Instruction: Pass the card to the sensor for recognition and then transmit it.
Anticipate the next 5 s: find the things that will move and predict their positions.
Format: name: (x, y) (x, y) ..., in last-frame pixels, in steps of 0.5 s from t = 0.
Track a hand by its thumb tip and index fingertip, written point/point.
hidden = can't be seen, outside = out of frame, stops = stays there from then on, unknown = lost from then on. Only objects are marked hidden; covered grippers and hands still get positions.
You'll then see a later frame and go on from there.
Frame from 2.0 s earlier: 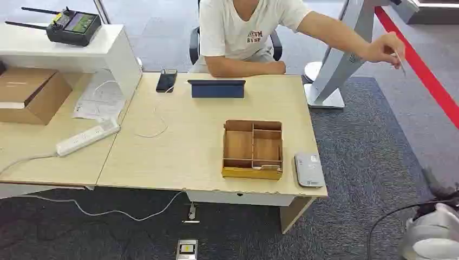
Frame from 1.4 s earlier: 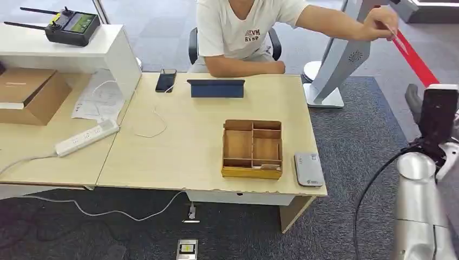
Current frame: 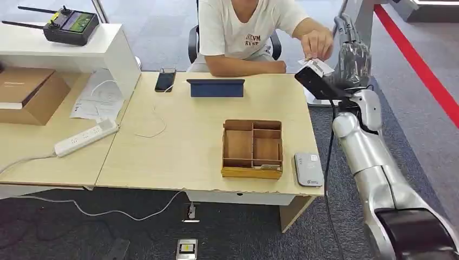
white printed card: (316, 68) (319, 60) (323, 60) (328, 67) (336, 84) (336, 98) (330, 112) (326, 128) (322, 145) (319, 155) (318, 160)
right robot hand: (322, 73)/(337, 19) (319, 66)/(323, 39) (317, 63)/(317, 53) (319, 68)/(319, 62) (328, 83)/(328, 78) (328, 100)/(330, 94) (323, 115)/(326, 109) (319, 130)/(322, 124) (316, 145)/(318, 140) (314, 155)/(315, 149) (313, 160)/(314, 154)
human hand on the right: (308, 57)/(315, 57) (310, 53)/(317, 53) (302, 48)/(309, 48) (288, 94)/(294, 93) (283, 116)/(288, 116) (281, 119)/(287, 119) stops

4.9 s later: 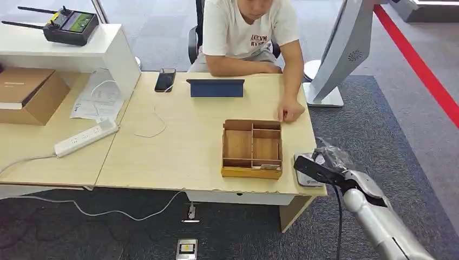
white printed card: (318, 159) (317, 162) (318, 157) (334, 95) (317, 73) (298, 74) (282, 100) (286, 100) stops
right robot hand: (313, 159)/(314, 154) (312, 162)/(313, 157) (313, 156)/(314, 150) (325, 96)/(327, 90) (307, 75)/(309, 69) (294, 72)/(294, 59) (292, 80)/(292, 41) (282, 90)/(289, 49) (272, 123)/(285, 82) (271, 151)/(281, 111) (268, 160)/(277, 119)
human hand on the right: (280, 120)/(286, 120) (280, 120)/(286, 120) (280, 120)/(286, 120) (294, 91)/(294, 98) (294, 76)/(301, 80) (282, 72)/(291, 77) (287, 85)/(296, 93) (296, 94)/(308, 105) (293, 99)/(306, 107) (293, 101)/(309, 109) (293, 101)/(309, 110)
human hand on the left: (275, 65)/(282, 70) (275, 65)/(282, 70) (275, 65)/(282, 70) (275, 65)/(282, 71) (274, 65)/(282, 71) (273, 65)/(280, 70) (265, 65)/(272, 71) (242, 66)/(250, 71) (236, 65)/(244, 70) stops

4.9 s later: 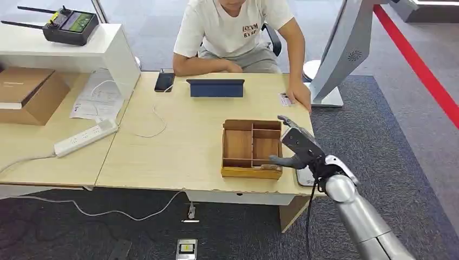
right robot hand: (270, 158)/(278, 116) (262, 167)/(272, 127) (266, 171)/(272, 129) (265, 175)/(269, 133) (261, 180)/(264, 137) (256, 169)/(257, 127) (251, 170)/(252, 131) (258, 173)/(259, 135) (263, 175)/(264, 138) (261, 176)/(262, 138) (260, 176)/(261, 141)

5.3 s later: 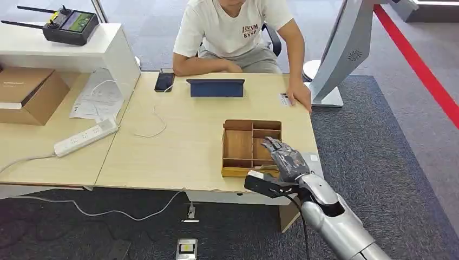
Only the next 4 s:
brown patterned card: (270, 167) (270, 169) (270, 168) (274, 147) (277, 104) (276, 64) hidden (250, 99) (250, 119)
right robot hand: (260, 176)/(262, 144) (265, 174)/(265, 162) (265, 171)/(264, 164) (274, 147)/(270, 143) (281, 100)/(275, 99) (278, 58)/(271, 57) (260, 58)/(256, 49) (258, 70)/(260, 28) (276, 58)/(288, 0)
human hand on the right: (293, 103)/(309, 110) (293, 103)/(309, 110) (293, 104)/(309, 110) (295, 102)/(312, 110) (283, 85)/(297, 94) (264, 63)/(273, 71) (255, 64)/(260, 74) (250, 98)/(254, 106) (254, 123)/(262, 129)

